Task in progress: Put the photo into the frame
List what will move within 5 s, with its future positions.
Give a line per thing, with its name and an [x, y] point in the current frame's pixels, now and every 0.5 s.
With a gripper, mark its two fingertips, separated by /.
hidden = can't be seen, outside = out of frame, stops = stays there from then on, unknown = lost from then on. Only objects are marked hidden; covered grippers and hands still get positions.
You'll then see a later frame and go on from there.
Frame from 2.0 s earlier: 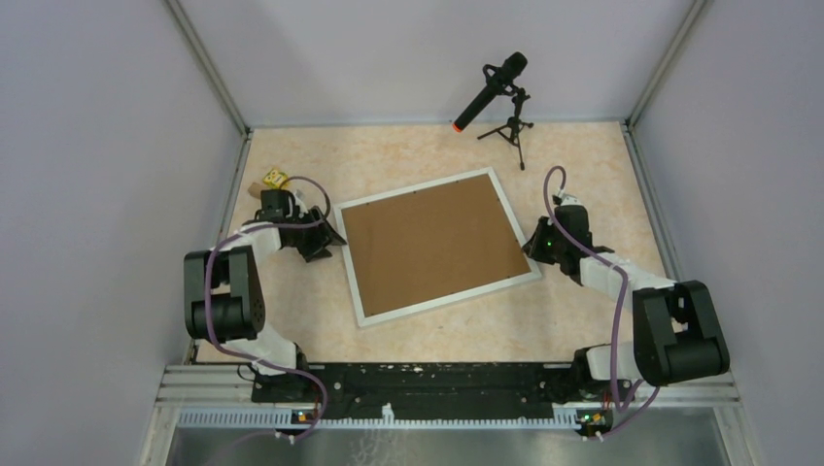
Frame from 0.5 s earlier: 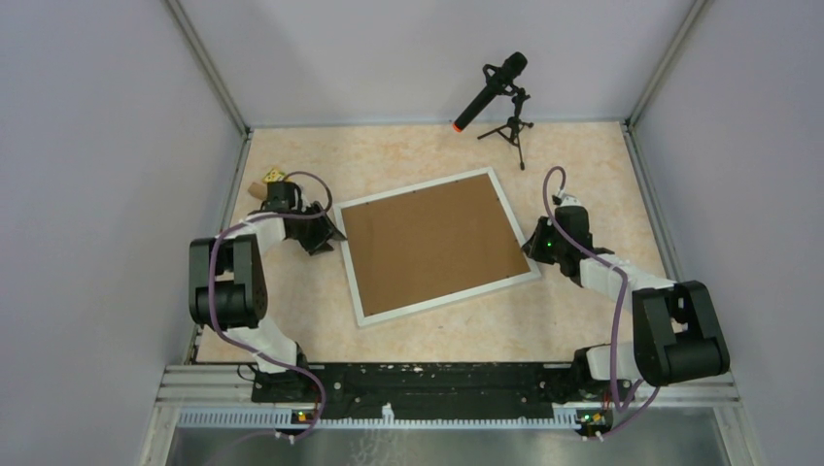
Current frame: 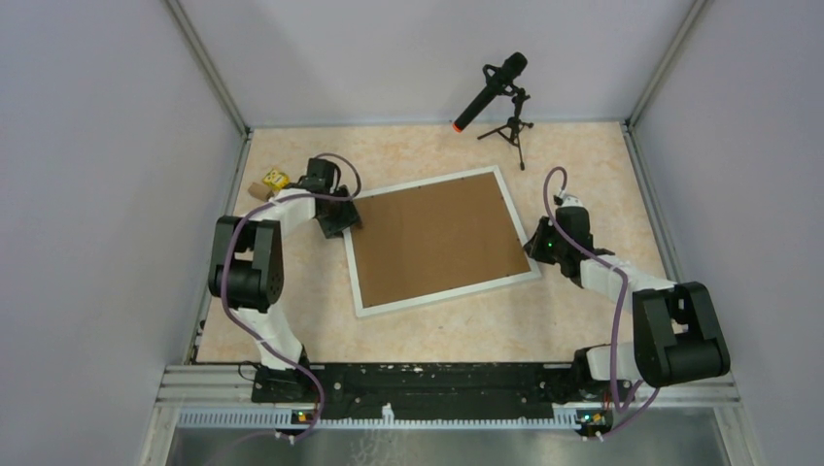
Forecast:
robot's left gripper: [345, 235]/[362, 227] [332, 241]/[349, 232] [336, 238]/[345, 231] [339, 237]/[348, 231] [338, 234]/[348, 228] [339, 223]/[351, 219] [340, 217]/[352, 216] [342, 212]/[352, 217] [350, 215]/[370, 226] [335, 266]/[350, 264] [341, 268]/[352, 266]

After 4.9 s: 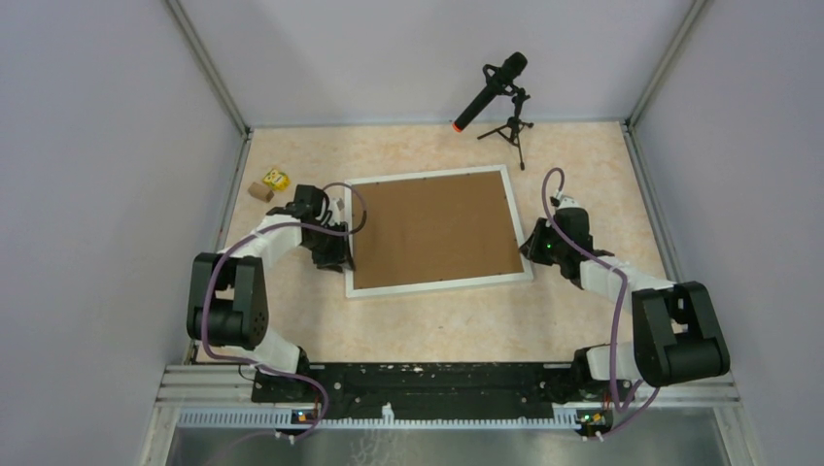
robot's left gripper: [343, 269]/[353, 267] [336, 264]/[347, 262] [340, 270]/[350, 268] [342, 271]/[352, 269] [341, 269]/[353, 271] [362, 244]/[386, 254] [322, 246]/[356, 236] [344, 268]/[370, 250] [357, 284]/[377, 266] [363, 282]/[380, 263] [367, 294]/[384, 271]
robot's right gripper: [522, 249]/[525, 250] [520, 248]/[524, 249] [520, 248]/[524, 249] [520, 248]/[524, 249] [520, 248]/[524, 249] [521, 248]/[524, 249] [452, 262]/[467, 249] [429, 303]/[428, 286] [428, 296]/[427, 282] [425, 290]/[425, 280] [420, 282]/[420, 281]

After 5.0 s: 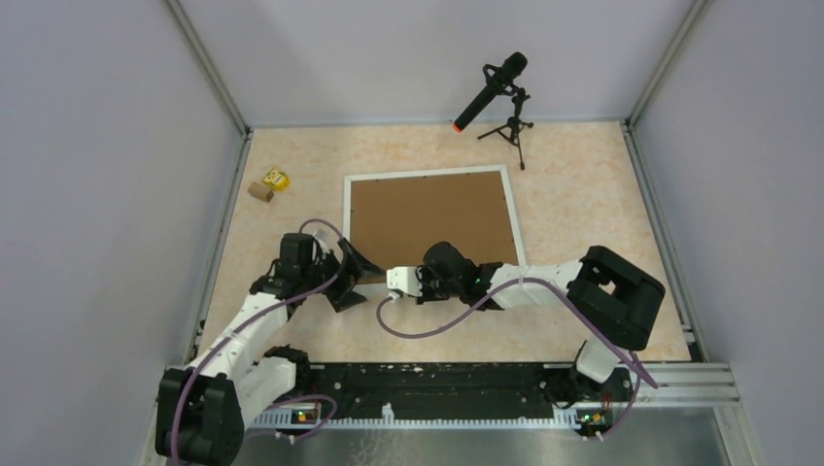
white picture frame with photo: [431, 225] [438, 228] [444, 229] [450, 230] stops
robot's left gripper: [367, 296]/[384, 273] [376, 308]/[387, 283] [378, 285]/[387, 266] [374, 270]/[375, 264] [354, 239]/[357, 232] [367, 265]/[382, 243] [377, 285]/[389, 262] [386, 291]/[394, 266] [387, 288]/[395, 266] [347, 266]/[364, 245] [356, 277]/[375, 256]
robot's right gripper: [420, 283]/[420, 281] [422, 282]/[422, 280] [418, 277]/[418, 276] [413, 273]/[414, 272] [404, 282]/[429, 256] [429, 283]/[446, 269] [434, 288]/[439, 282] [430, 278]/[431, 278] [426, 286]/[439, 273] [441, 305]/[455, 288] [421, 301]/[437, 291]

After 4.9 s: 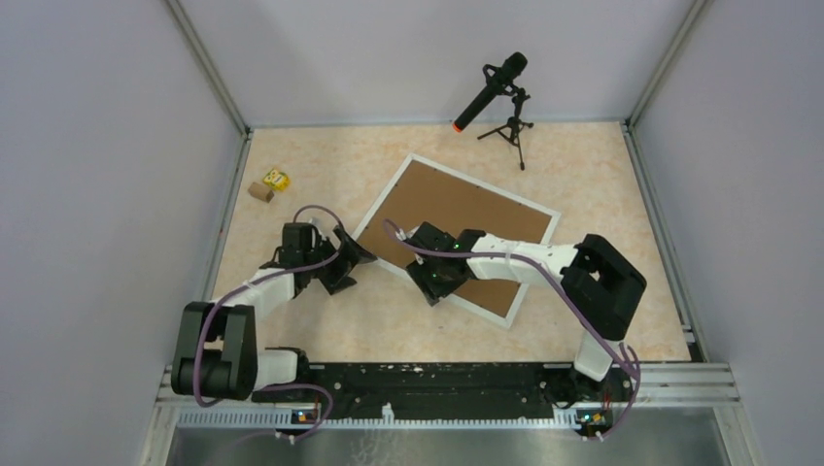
white picture frame with photo: [457, 232] [439, 233] [439, 233] [440, 232] [440, 232] [439, 231] [435, 228] [437, 226] [419, 216] [400, 208] [388, 204]
robot's left gripper: [356, 279]/[374, 258] [354, 257]/[374, 236] [353, 255]/[373, 235] [346, 258]/[365, 237] [321, 275]/[339, 249] [339, 277]/[352, 250] [359, 283]/[364, 260] [389, 268]/[391, 254] [379, 244]/[380, 237] [345, 224]/[347, 215] [339, 220]/[340, 211]
robot's right gripper: [429, 301]/[444, 290] [390, 292]/[407, 283] [455, 268]/[479, 262] [438, 289]/[456, 278] [411, 304]/[423, 293] [420, 295]/[421, 294] [409, 285]/[410, 284] [410, 285]/[411, 285] [423, 286]/[446, 263] [445, 313]/[452, 269] [428, 286]/[440, 256]

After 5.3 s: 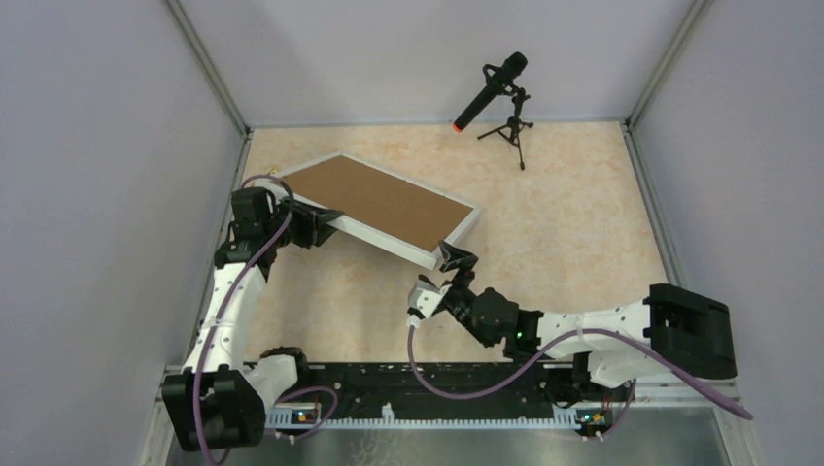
white picture frame with photo: [380, 202] [380, 202] [379, 201] [379, 202] [385, 205] [403, 212] [411, 237] [416, 247] [422, 255] stops
robot's left gripper: [340, 221]/[341, 212] [340, 219]/[341, 210] [340, 216]/[341, 207] [305, 162]/[321, 137] [285, 144]/[311, 130] [286, 145]/[312, 130] [291, 151]/[317, 136] [303, 156]/[327, 142] [311, 160]/[335, 147] [326, 157]/[355, 166] [305, 151]/[344, 170]
robot's right gripper: [421, 271]/[440, 240] [413, 263]/[432, 233] [421, 245]/[430, 232] [437, 239]/[446, 225] [444, 235]/[452, 220] [473, 207]/[480, 200] [492, 252]/[497, 254] [498, 271]/[504, 275] [510, 268]/[539, 282] [538, 221]/[576, 230] [588, 216]/[631, 216]

